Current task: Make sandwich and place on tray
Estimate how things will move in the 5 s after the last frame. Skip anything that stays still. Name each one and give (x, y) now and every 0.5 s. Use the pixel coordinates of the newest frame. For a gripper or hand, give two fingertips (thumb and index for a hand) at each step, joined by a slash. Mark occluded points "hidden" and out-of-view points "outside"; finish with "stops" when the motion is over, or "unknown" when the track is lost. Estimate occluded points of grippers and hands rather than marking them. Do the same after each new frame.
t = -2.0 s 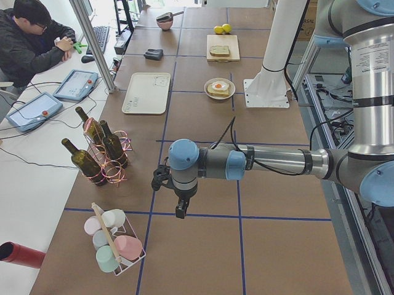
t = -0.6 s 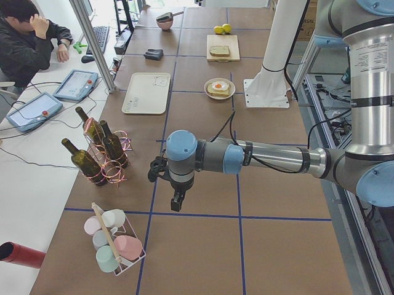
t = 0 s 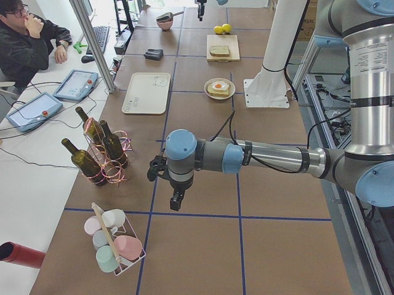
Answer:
plain bread slice: (219, 51) (219, 51) (219, 51) (219, 51) (219, 51) (219, 51) (219, 51) (218, 52) (218, 55) (220, 67) (222, 79)
robot's right gripper: (202, 23)/(201, 20) (208, 39)/(207, 36) (216, 45)/(215, 43) (219, 48)/(218, 46) (220, 49)/(219, 47) (220, 49)/(219, 48) (220, 48)/(220, 48) (220, 47)/(220, 47) (217, 51)/(217, 50) (215, 62)/(215, 62) (222, 74)/(222, 74)

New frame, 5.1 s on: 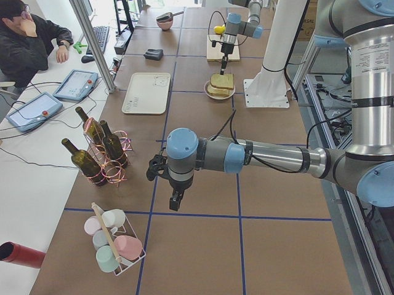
hand on the left: (22, 17)/(25, 12) (22, 17)/(25, 12) (22, 18)/(25, 12) (22, 18)/(25, 12) (22, 18)/(26, 13) (23, 19)/(31, 16) (24, 19)/(36, 20) (24, 20)/(37, 22) (21, 20)/(31, 20) (19, 19)/(29, 19) (18, 19)/(27, 18)
robot's left gripper: (176, 207)/(184, 186) (176, 207)/(184, 186) (176, 207)/(184, 185) (176, 207)/(184, 186) (170, 200)/(179, 180) (154, 181)/(166, 163) (156, 161)/(168, 144) (172, 135)/(180, 119) (193, 112)/(196, 97) (213, 100)/(213, 86) (219, 98)/(217, 88)
robot's right gripper: (222, 76)/(222, 76) (221, 79)/(221, 79) (220, 79)/(220, 79) (218, 77)/(218, 73) (207, 62)/(208, 56) (195, 38)/(193, 32) (196, 15)/(193, 10) (204, 4)/outside (205, 2)/outside (199, 3)/outside (198, 5)/outside

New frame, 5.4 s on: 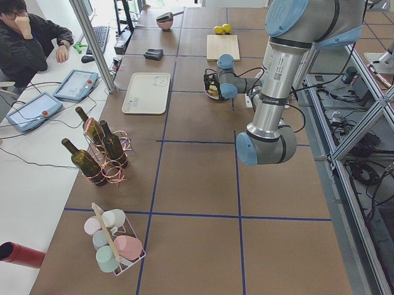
plain bread slice: (219, 85) (219, 85) (219, 85) (219, 85) (217, 84) (207, 78) (190, 74) (167, 73) (151, 76) (147, 80) (145, 84)
round white plate: (219, 88) (219, 88) (219, 88) (219, 88) (218, 87) (207, 82) (191, 78) (169, 77) (152, 80) (148, 84) (147, 87)
bread slice with fried egg: (219, 88) (219, 88) (219, 88) (218, 88) (217, 87) (207, 82) (190, 78) (168, 77) (151, 80) (147, 84) (146, 88)
hand on the left: (17, 19)/(26, 18) (17, 19)/(26, 18) (17, 19)/(26, 19) (17, 20)/(26, 20) (16, 20)/(25, 20) (15, 20)/(19, 16) (14, 20)/(15, 14) (13, 20)/(14, 14) (16, 20)/(18, 15) (17, 20)/(20, 15) (19, 21)/(22, 16)
robot's left gripper: (220, 100)/(219, 91) (222, 102)/(221, 95) (222, 102)/(221, 96) (221, 101)/(221, 98) (220, 99)/(220, 98) (213, 94)/(213, 93) (197, 89)/(197, 88) (173, 88)/(173, 88) (156, 90)/(156, 89) (149, 97)/(149, 97) (148, 100)/(147, 97)

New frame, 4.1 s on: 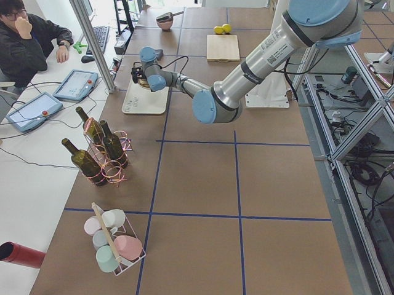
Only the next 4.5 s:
plain bread slice: (148, 77) (146, 81) (145, 84) stops
round white plate: (150, 81) (148, 84) (147, 88) stops
bread slice with fried egg: (148, 81) (147, 84) (146, 88) stops
hand on the left: (16, 20)/(18, 15) (17, 21)/(20, 15) (19, 21)/(22, 16) (19, 21)/(24, 16) (19, 21)/(24, 16) (19, 21)/(24, 16) (20, 22)/(26, 16) (22, 22)/(27, 16) (24, 20)/(28, 14) (26, 19)/(29, 12)
robot's left gripper: (154, 91)/(154, 90) (149, 98)/(149, 97) (147, 100)/(147, 96) (147, 98)/(147, 85) (152, 96)/(154, 83) (160, 102)/(164, 89) (157, 127)/(165, 114) (155, 174)/(166, 158) (179, 205)/(186, 184) (184, 211)/(191, 189)

